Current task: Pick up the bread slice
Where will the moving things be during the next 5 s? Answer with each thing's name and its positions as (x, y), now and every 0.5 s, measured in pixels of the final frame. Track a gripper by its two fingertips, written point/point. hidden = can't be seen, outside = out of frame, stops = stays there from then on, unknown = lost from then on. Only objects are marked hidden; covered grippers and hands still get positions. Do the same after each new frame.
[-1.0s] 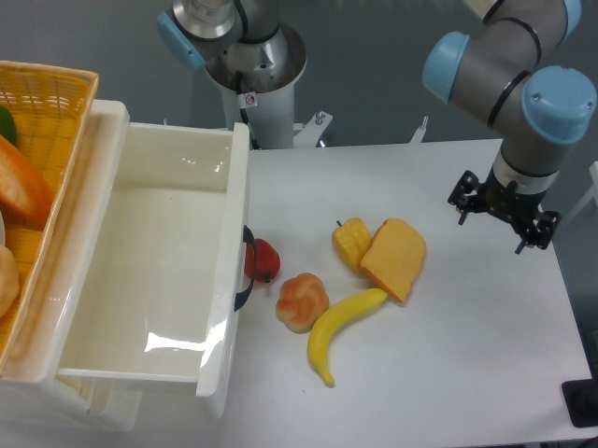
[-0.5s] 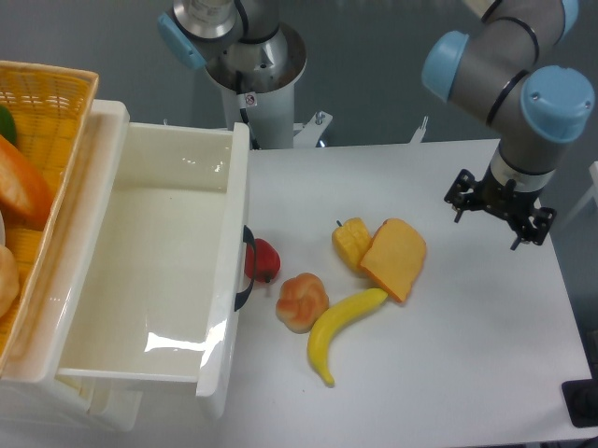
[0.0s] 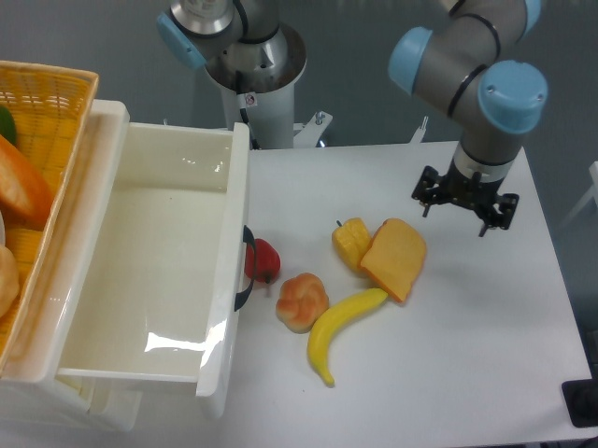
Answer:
gripper: (481, 229)/(430, 212) (442, 234)/(391, 227) (399, 246)/(349, 241) (393, 252)/(345, 247) (399, 262)/(354, 258) (394, 263)/(357, 261) (389, 264)/(361, 262) (379, 266)/(379, 266) (402, 268)/(362, 265) (442, 268)/(393, 264) (456, 279)/(408, 276)

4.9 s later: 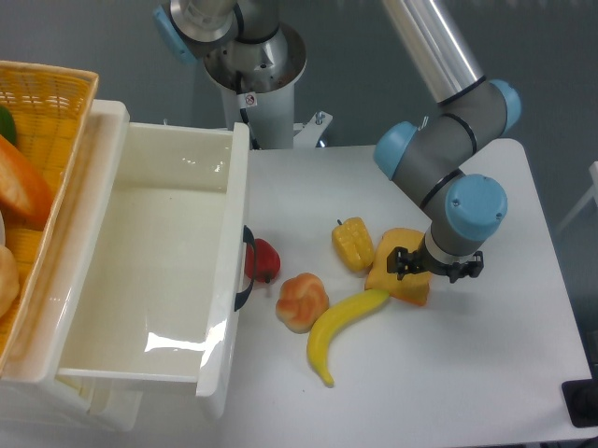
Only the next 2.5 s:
bread slice: (400, 266) (400, 266) (404, 266) (408, 265) (418, 267) (445, 265)
gripper: (456, 277)/(408, 274) (456, 278)/(410, 275) (446, 280)/(415, 275) (435, 278)/(423, 276) (433, 277)/(433, 277) (481, 276)/(481, 276)

